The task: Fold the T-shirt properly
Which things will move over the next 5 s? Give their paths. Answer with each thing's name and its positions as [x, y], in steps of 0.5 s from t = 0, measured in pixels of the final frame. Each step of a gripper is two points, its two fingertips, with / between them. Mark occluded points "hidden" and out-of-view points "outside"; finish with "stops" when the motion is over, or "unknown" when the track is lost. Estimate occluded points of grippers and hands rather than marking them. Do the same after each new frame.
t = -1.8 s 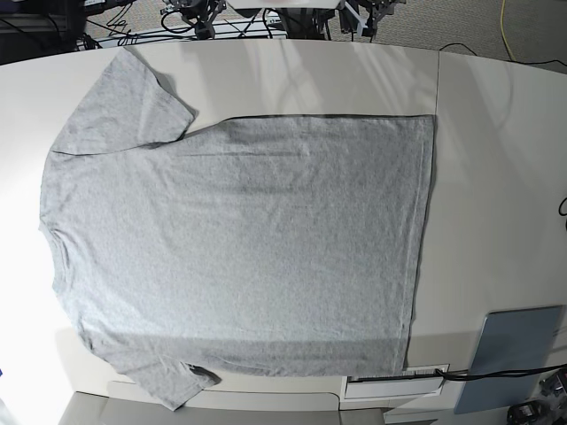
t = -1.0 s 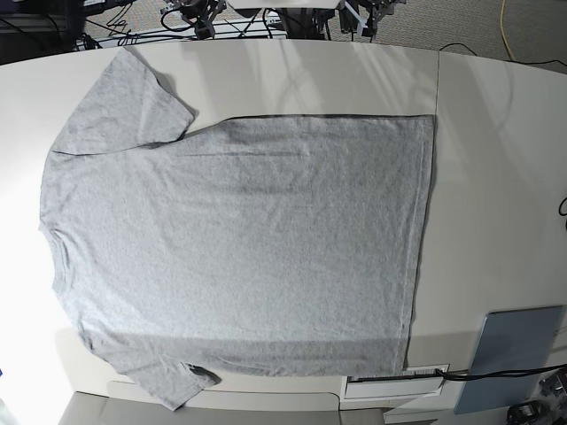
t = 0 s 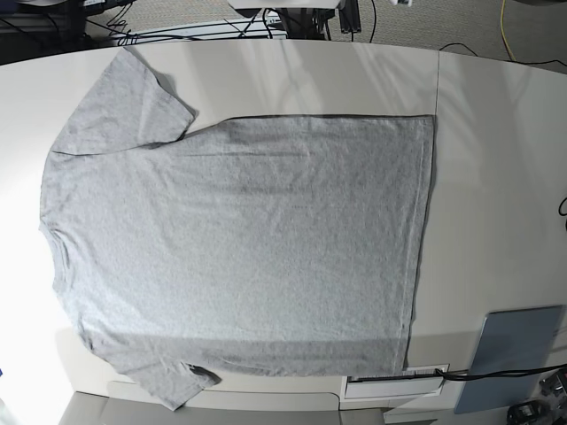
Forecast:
grey T-shirt: [230, 237] [230, 237] [230, 237] [230, 237] [229, 238] [229, 239] [229, 239] [229, 239] [229, 240] [231, 238] [237, 219]
robot's left gripper: outside [445, 22]/[416, 5] [452, 116]/[429, 90] [431, 134]/[410, 106] [422, 156]/[402, 130] [404, 135]/[404, 134] [405, 136]/[405, 134] [406, 137]/[405, 135] [406, 137]/[405, 135] [406, 136]/[405, 135] [414, 100]/[413, 99]
robot's right gripper: outside outside [98, 42]/[86, 53] [89, 62]/[78, 73] [88, 66]/[76, 77] [76, 80]/[65, 90] [77, 74]/[67, 96] [86, 76]/[80, 98] [98, 103]/[93, 124] [94, 107]/[94, 108] [92, 88]/[92, 90]

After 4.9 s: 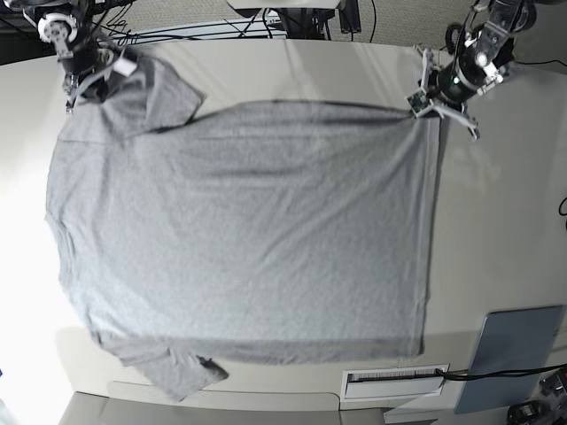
grey T-shirt: [236, 226] [242, 191] [246, 182] [247, 205] [247, 212] [248, 215] [248, 217] [248, 218] [248, 218] [248, 218] [246, 207]
robot's left gripper: [413, 113]/[412, 111] [416, 61]/[415, 60] [443, 83]/[442, 82] [455, 131]/[454, 130] [451, 162]/[450, 161] [448, 184]/[447, 183] [448, 190]/[447, 189] [460, 198]/[445, 188] [446, 176]/[441, 173] [426, 162]/[426, 162] [424, 151]/[424, 151]
robot's right gripper: [92, 100]/[92, 101] [84, 47]/[84, 48] [78, 62]/[78, 63] [87, 140]/[86, 141] [110, 160]/[109, 161] [110, 175]/[109, 176] [98, 180]/[97, 181] [99, 178]/[86, 187] [85, 167]/[82, 169] [87, 151]/[86, 151] [84, 125]/[83, 125]

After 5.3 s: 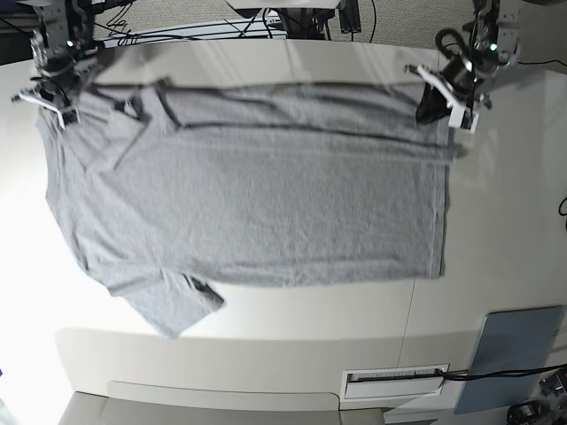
grey T-shirt: [242, 189] [246, 161] [248, 159] [247, 152] [250, 144] stops
robot's left gripper: [422, 117]/[422, 117] [429, 82]/[428, 81] [427, 78]/[427, 77] [425, 70]/[424, 70] [464, 105]/[444, 94] [493, 199]/[471, 194] [467, 239]/[448, 238] [447, 230]/[440, 230] [443, 229]/[442, 229] stops
robot's right gripper: [65, 100]/[64, 100] [56, 61]/[56, 62] [66, 91]/[66, 91] [61, 69]/[60, 69] [56, 106]/[56, 106] [64, 167]/[43, 170] [66, 186]/[45, 189] [69, 189]/[48, 192] [101, 234]/[81, 238] [131, 263]/[113, 267] [140, 262]/[122, 264]

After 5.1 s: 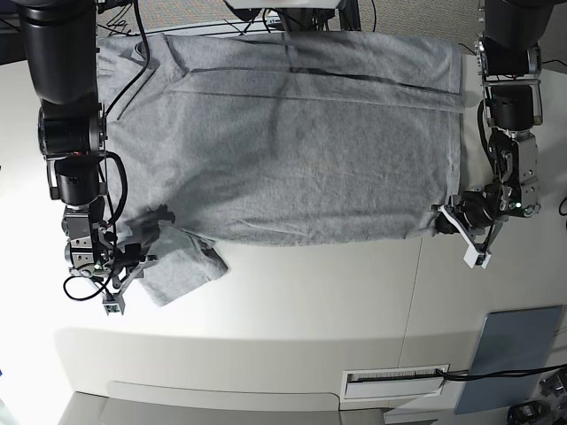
grey T-shirt: [250, 144] [250, 144] [247, 146] [248, 139] [248, 113] [245, 97] stops
robot's left gripper: [442, 228]/[440, 228] [441, 228]/[440, 228] [440, 230]/[438, 230] [441, 218]/[439, 217] [473, 175]/[471, 175] [475, 127]/[473, 127] stops
robot's right gripper: [138, 262]/[120, 264] [134, 255]/[133, 255] [129, 282]/[128, 282] [90, 253]/[89, 253] [65, 184]/[64, 185] [57, 110]/[57, 110] [64, 96]/[56, 98] [126, 104]/[110, 117] [127, 82]/[114, 97] [106, 108]/[106, 109] [80, 110]/[79, 110]

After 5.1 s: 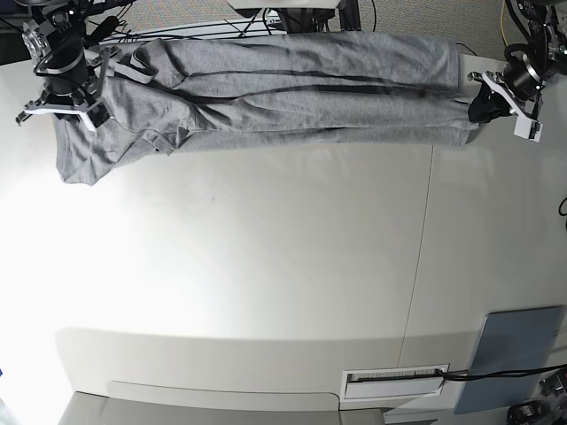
grey T-shirt: [245, 97] [245, 97] [250, 97] [262, 99] [274, 100] [268, 101] [239, 100] [224, 100] stops
robot's left gripper: [475, 124]/[474, 123] [479, 116]/[462, 111] [474, 114]/[459, 111] [443, 105]/[437, 104] [489, 124]/[485, 124] [425, 126]/[420, 124] [297, 122]/[292, 119] [251, 111]/[247, 108] [230, 127]/[209, 106] [308, 125]/[282, 112] [262, 91]/[242, 75]
robot's right gripper: [81, 108]/[76, 112] [79, 108]/[74, 112] [80, 108]/[74, 112] [78, 119]/[73, 123] [75, 122]/[69, 125] [60, 135]/[55, 138] [10, 157]/[4, 158] [9, 157]/[4, 159] [12, 159]/[6, 160] [7, 146]/[2, 147] [6, 146]/[1, 147]

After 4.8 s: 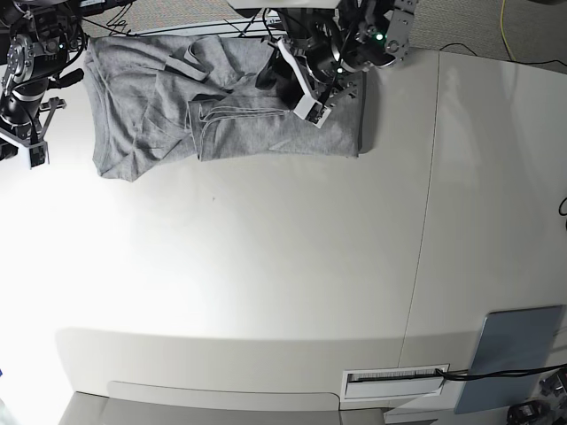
grey T-shirt: [221, 100] [221, 100] [221, 100] [221, 100] [221, 100] [221, 100] [222, 100] [223, 100] [222, 101] [164, 106] [188, 104]
robot's left gripper: [283, 103]/[260, 90] [205, 67]/[192, 43] [284, 151]/[263, 133] [292, 155]/[271, 137] [292, 156]/[271, 137] [291, 156]/[270, 137] [291, 155]/[270, 137] [294, 156]/[273, 138] [295, 153]/[273, 136] [311, 143]/[289, 126] [315, 125]/[294, 111]
robot's right gripper: [6, 146]/[1, 147] [6, 146]/[1, 147] [75, 109]/[68, 112] [85, 106]/[78, 109] [75, 100]/[54, 111] [94, 103]/[69, 110] [114, 94]/[94, 97] [151, 96]/[131, 99] [130, 106]/[128, 106] [82, 122]/[81, 123] [183, 119]/[181, 120]

